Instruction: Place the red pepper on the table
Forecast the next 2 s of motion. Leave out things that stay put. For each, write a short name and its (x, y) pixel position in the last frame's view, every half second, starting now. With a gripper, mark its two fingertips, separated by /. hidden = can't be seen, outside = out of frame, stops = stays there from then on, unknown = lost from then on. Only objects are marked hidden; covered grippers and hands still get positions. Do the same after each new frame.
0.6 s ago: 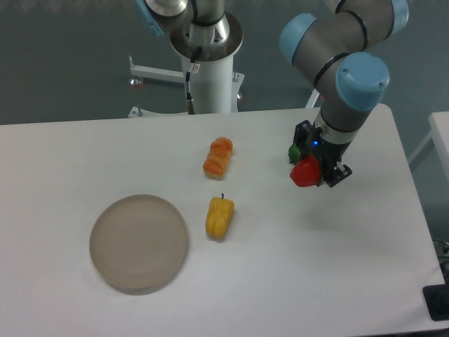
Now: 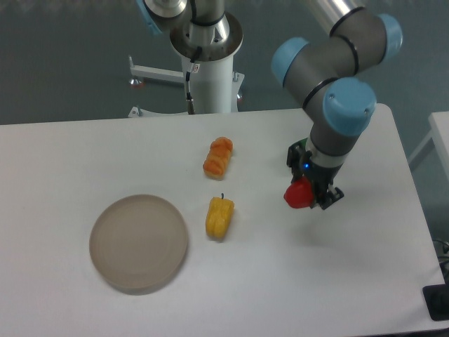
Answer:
red pepper: (300, 194) (281, 237) (275, 254) (276, 258) (277, 262)
black robot gripper: (294, 181)/(314, 206) (274, 226)/(294, 250) (268, 234)/(289, 259) (271, 221)/(295, 249) (274, 208)/(301, 238)

